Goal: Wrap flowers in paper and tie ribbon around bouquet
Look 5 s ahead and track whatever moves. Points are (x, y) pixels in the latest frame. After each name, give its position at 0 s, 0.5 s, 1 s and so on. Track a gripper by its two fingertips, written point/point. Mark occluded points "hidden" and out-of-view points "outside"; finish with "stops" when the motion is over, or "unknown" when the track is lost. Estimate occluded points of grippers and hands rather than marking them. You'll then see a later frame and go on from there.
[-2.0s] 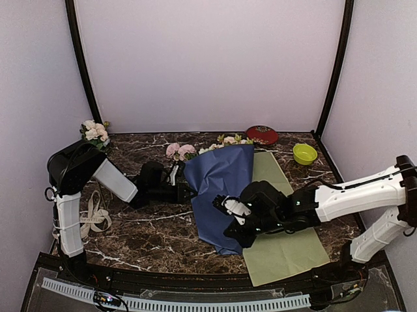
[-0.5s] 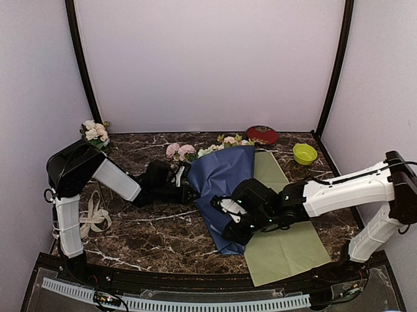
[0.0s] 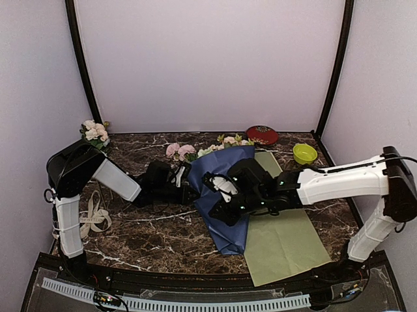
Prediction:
robot's left gripper: (198, 195)/(198, 195) (197, 195)/(197, 195) (197, 195)/(197, 195) (197, 195)/(197, 195) (197, 195)/(197, 195) (197, 195)/(197, 195) (174, 172)/(183, 173) (206, 214)/(208, 220) (206, 233)/(207, 239) stops
robot's right gripper: (210, 215)/(212, 213) (210, 248)/(211, 246) (218, 242)/(221, 238) (233, 247)/(236, 245) (249, 253)/(252, 251) (232, 221)/(235, 220) (229, 234)/(232, 232) (227, 239)/(229, 238) (226, 241)/(228, 239) (240, 219)/(249, 220) (238, 224)/(250, 231)

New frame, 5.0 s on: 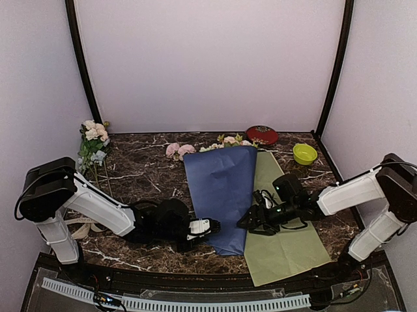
cream printed ribbon: (91, 219) (91, 219) (91, 219) (91, 219) (91, 219) (90, 219) (93, 217) (115, 198) (135, 205) (153, 232) (165, 236)
robot's left gripper: (206, 234)/(207, 239) (206, 234)/(206, 239) (201, 233)/(202, 238) (165, 181)/(175, 187) (113, 205)/(126, 204) (103, 225)/(117, 221) (115, 202)/(115, 202) (123, 85)/(123, 85) (180, 215)/(180, 215) (257, 247)/(257, 247) (262, 224)/(262, 224)
robot's right gripper: (238, 224)/(250, 231) (230, 220)/(239, 228) (232, 222)/(233, 222) (233, 221)/(233, 221) (235, 222)/(235, 222) (235, 222)/(235, 222) (235, 222)/(235, 222) (235, 222)/(235, 223) (234, 220)/(234, 221) (231, 210)/(231, 210) (232, 211)/(232, 211)

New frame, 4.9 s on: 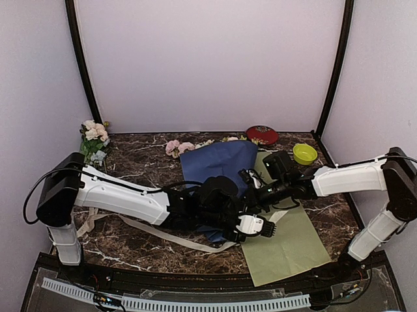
cream printed ribbon: (164, 235) (168, 237) (168, 237) (168, 237) (168, 237) (168, 237) (169, 234) (173, 228) (176, 221) (185, 210) (194, 198)
robot's left gripper: (263, 227)/(263, 227) (265, 216)/(259, 241) (236, 212)/(232, 245) (219, 218)/(218, 247) (222, 227)/(222, 228) (221, 229)/(221, 229) (218, 229)/(218, 229) (216, 230)/(216, 230) (215, 228)/(215, 228) (215, 227)/(215, 227) (217, 233)/(217, 233)
robot's right gripper: (232, 210)/(232, 210) (232, 209)/(232, 209) (233, 213)/(234, 213) (233, 213)/(233, 213) (233, 213)/(234, 214) (244, 226)/(257, 223) (243, 251)/(256, 240) (249, 257)/(255, 251) (250, 216)/(251, 216) (282, 171)/(282, 171) (292, 132)/(292, 132)

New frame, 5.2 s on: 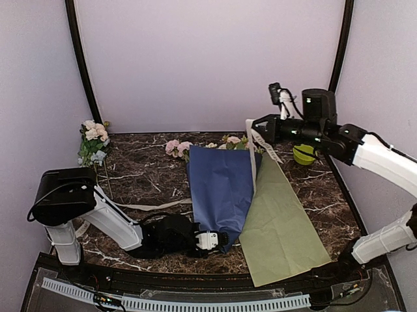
cream printed ribbon: (199, 192) (191, 196) (182, 201) (177, 204) stops
robot's left gripper: (218, 236)/(218, 236) (219, 237)/(219, 237) (213, 219)/(217, 242) (107, 178)/(123, 170) (87, 209)/(99, 193) (92, 217)/(102, 201) (86, 212)/(95, 193) (92, 224)/(100, 205) (87, 218)/(96, 199) (90, 216)/(100, 198) (94, 208)/(94, 208)
robot's right gripper: (251, 126)/(251, 126) (191, 179)/(191, 179) (198, 188)/(198, 188) (197, 192)/(197, 192) (195, 197)/(195, 197) stops

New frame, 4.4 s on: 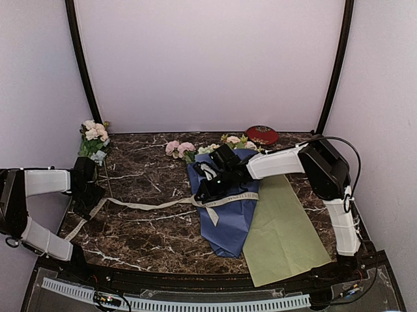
cream printed ribbon: (176, 204) (176, 204) (176, 203) (176, 203) (176, 203) (176, 203) (192, 193) (213, 184) (219, 180) (217, 185) (215, 190)
robot's left gripper: (90, 216)/(100, 198) (95, 208)/(95, 208) (92, 205)/(93, 204) (87, 186)/(100, 175) (102, 203)/(114, 195) (109, 198)/(109, 198) (152, 157)/(152, 157) (212, 160)/(212, 160) (233, 138)/(233, 138) (226, 155)/(226, 155) (219, 162)/(219, 163)
robot's right gripper: (196, 200)/(196, 200) (196, 200)/(196, 200) (196, 200)/(196, 200) (196, 201)/(196, 201) (196, 201)/(196, 201) (196, 201)/(196, 201) (195, 191)/(195, 191) (211, 165)/(211, 165) (216, 174)/(216, 174) (218, 175)/(219, 176) (219, 173)/(223, 176)

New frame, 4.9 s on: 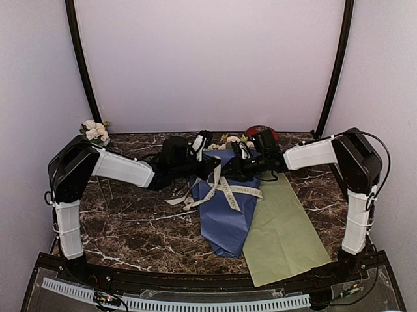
robot's left gripper: (219, 162)/(219, 162) (218, 165)/(218, 165) (218, 165)/(218, 165) (219, 163)/(219, 163) (208, 166)/(216, 171) (206, 171)/(212, 176) (205, 174)/(209, 177) (200, 180)/(200, 180) (200, 158)/(201, 158) (188, 145)/(188, 145) (174, 160)/(174, 161)
robot's right gripper: (219, 174)/(223, 176) (220, 168)/(224, 170) (213, 173)/(218, 176) (213, 178)/(218, 180) (217, 178)/(217, 178) (218, 178)/(218, 179) (218, 178)/(218, 178) (222, 175)/(222, 175) (227, 182)/(228, 182) (230, 191)/(230, 191) (231, 196)/(231, 196)

